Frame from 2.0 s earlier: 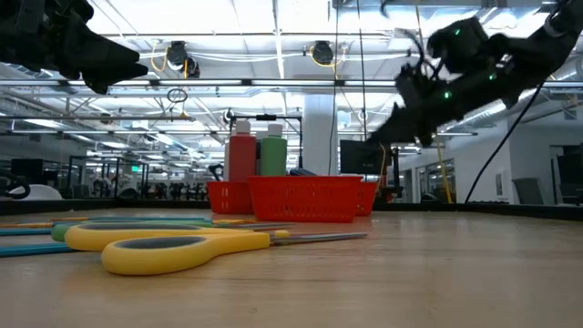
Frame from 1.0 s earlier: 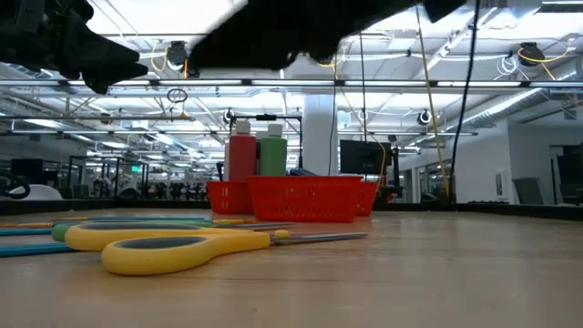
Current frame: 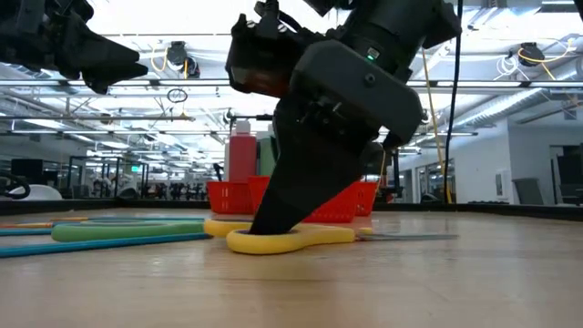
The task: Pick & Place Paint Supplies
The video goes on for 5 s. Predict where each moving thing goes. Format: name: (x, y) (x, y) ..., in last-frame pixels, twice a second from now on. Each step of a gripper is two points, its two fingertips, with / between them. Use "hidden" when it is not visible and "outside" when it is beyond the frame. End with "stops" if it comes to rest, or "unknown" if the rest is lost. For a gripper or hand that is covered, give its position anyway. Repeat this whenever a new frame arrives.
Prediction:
yellow-handled scissors: (305, 236) (319, 236) (326, 237) (328, 237) (369, 236) (370, 236) (369, 228) (368, 187) (363, 144) (349, 99) (337, 107)
robot's right gripper: (264, 242)/(265, 235) (246, 175)/(254, 178) (261, 218)/(267, 211) (283, 241)/(288, 233) (317, 221)/(319, 217) (331, 236)/(333, 231) (335, 238)/(335, 237) (320, 198)/(320, 198) (327, 145)/(328, 145) (337, 91)/(337, 91) (329, 94)/(330, 94)

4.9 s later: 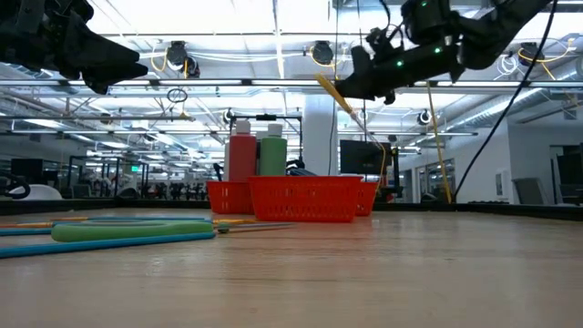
yellow-handled scissors: (340, 99) (325, 137) (322, 151) (322, 155) (321, 160) (319, 165) (319, 166) (317, 173) stops
robot's right gripper: (334, 92)/(335, 92) (321, 129)/(322, 129) (320, 144)/(321, 144) (321, 149)/(322, 149) (320, 158)/(321, 159) (319, 157)/(321, 158) (319, 157)/(321, 158) (319, 157)/(321, 158) (315, 156)/(324, 158) (304, 144)/(314, 147) (291, 100)/(298, 104)

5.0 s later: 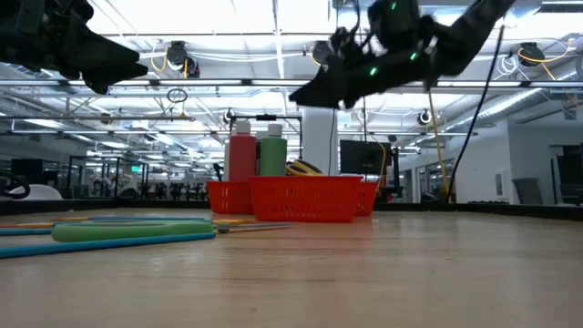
robot's left gripper: (149, 70)/(140, 57) (149, 70)/(140, 57) (151, 54)/(142, 38) (150, 55)/(142, 37) (150, 56)/(142, 37) (156, 74)/(150, 53) (168, 80)/(164, 59) (175, 79)/(172, 57) (180, 79)/(177, 58) stops
robot's right gripper: (291, 100)/(298, 104) (350, 65)/(346, 77) (383, 48)/(373, 61) (401, 65)/(395, 75) (409, 71)/(406, 82) (417, 62)/(408, 74) (415, 65)/(408, 78) (416, 68)/(408, 79) (416, 67)/(408, 79) (421, 74)/(412, 84) (433, 82)/(428, 90)

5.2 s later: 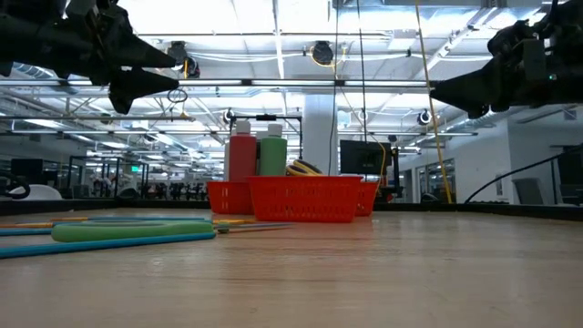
green-handled scissors: (159, 230) (159, 230) (159, 230) (159, 230) (159, 230) (173, 228) (159, 226) (137, 226) stops
blue paintbrush with orange tip: (123, 227) (123, 227) (123, 227) (123, 227) (123, 227) (122, 226) (117, 225) (111, 224) stops
robot's left gripper: (180, 82)/(177, 61) (179, 87)/(176, 66) (179, 87)/(175, 67) (179, 38)/(157, 14) (151, 166)/(118, 157) (145, 226)/(132, 228) (145, 214)/(130, 221) (126, 203)/(124, 201) (83, 223)/(87, 221) (110, 219)/(104, 223) (104, 246)/(92, 257)

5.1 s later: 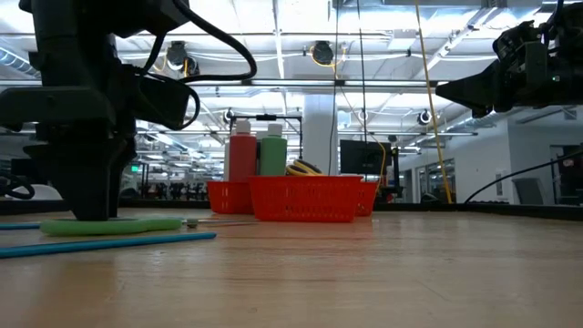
green-handled scissors: (135, 225) (136, 225) (141, 226) (161, 210) (202, 170) (248, 98) (281, 92) (313, 86) (313, 81) (313, 77) (312, 76)
robot's left gripper: (105, 246)/(94, 257) (105, 248)/(95, 256) (105, 250)/(100, 254) (122, 220)/(116, 224) (168, 174)/(163, 177) (214, 112)/(209, 113) (265, 82)/(261, 85) (282, 93)/(280, 96) (282, 87)/(279, 91) stops
robot's right gripper: (438, 91)/(437, 92) (438, 91)/(437, 92) (438, 91)/(437, 92) (438, 91)/(437, 92) (438, 91)/(437, 92) (438, 91)/(437, 92) (438, 69)/(437, 70) (435, 73)/(435, 74) (429, 88)/(429, 90) (428, 73)/(426, 81) (437, 35)/(425, 56)

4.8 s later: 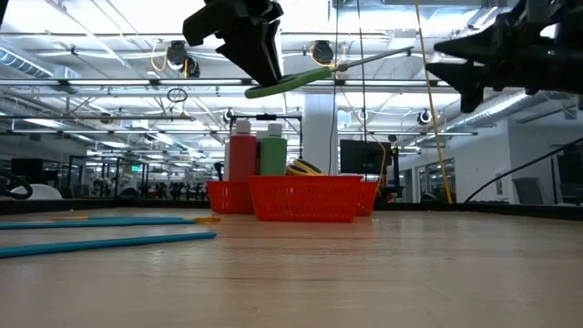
green-handled scissors: (313, 75) (310, 77) (306, 80) (299, 85) (294, 86) (293, 83) (290, 86) (288, 84) (287, 79) (290, 83) (294, 89)
robot's left gripper: (281, 86)/(278, 89) (281, 86)/(278, 89) (272, 91)/(269, 94) (268, 93)/(265, 96) (265, 92)/(262, 96) (267, 85)/(264, 90) (266, 85)/(263, 90) (266, 84)/(263, 90) (275, 39)/(275, 33) outside (189, 12)/outside
robot's right gripper: (432, 52)/(425, 69) (424, 24)/(412, 45) (381, 17)/(374, 36) (343, 40)/(338, 52) (330, 78)/(331, 87) (323, 68)/(324, 87) (317, 83)/(318, 93) (316, 80)/(316, 82) stops

